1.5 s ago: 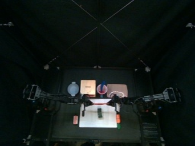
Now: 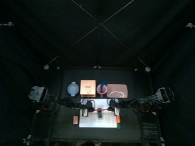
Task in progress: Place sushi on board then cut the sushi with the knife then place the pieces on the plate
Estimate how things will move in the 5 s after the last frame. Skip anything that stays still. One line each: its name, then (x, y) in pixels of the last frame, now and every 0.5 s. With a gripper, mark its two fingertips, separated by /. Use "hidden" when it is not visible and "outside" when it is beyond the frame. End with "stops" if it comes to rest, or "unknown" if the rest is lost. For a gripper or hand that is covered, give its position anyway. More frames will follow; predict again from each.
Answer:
dark green sushi piece: (99, 109) (99, 109) (99, 109) (99, 108) (100, 107) stops
robot's left gripper: (94, 110)/(94, 113) (94, 110)/(94, 113) (94, 110)/(94, 113) (95, 109)/(94, 112) (95, 107)/(95, 109) (95, 105)/(95, 107) (95, 106)/(95, 108) (94, 108)/(94, 111) stops

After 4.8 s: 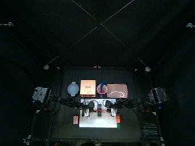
red knife: (100, 111) (100, 112) (100, 112) (101, 113) (101, 114) (101, 114) (101, 114) (101, 115) (101, 116) (101, 116) (101, 109)
dark green sushi piece: (99, 115) (99, 116) (99, 116) (99, 116) (99, 116) (99, 116) (99, 116) (99, 117) (99, 118) stops
robot's left gripper: (94, 109)/(94, 112) (94, 111)/(94, 113) (94, 111)/(94, 113) (94, 111)/(94, 114) (94, 112)/(94, 115) (94, 113)/(94, 115) (94, 113)/(94, 115) (94, 113)/(94, 116) (94, 115)/(94, 118) (94, 115)/(94, 118) (95, 106)/(95, 109)
robot's right gripper: (107, 111)/(107, 111) (107, 113)/(107, 112) (106, 112)/(106, 111) (107, 112)/(107, 112) (107, 114)/(107, 113) (107, 114)/(107, 114) (107, 115)/(107, 114) (107, 116)/(107, 116) (107, 119)/(107, 118) (107, 116)/(107, 116) (107, 109)/(107, 108)

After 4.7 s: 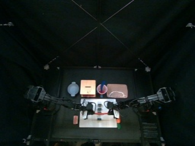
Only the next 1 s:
red knife: (101, 114) (101, 106) (102, 107)
robot's left gripper: (95, 112)/(95, 114) (96, 103)/(96, 108) (96, 100)/(96, 107)
robot's right gripper: (107, 113)/(107, 113) (107, 108)/(107, 107) (108, 108)/(108, 107)

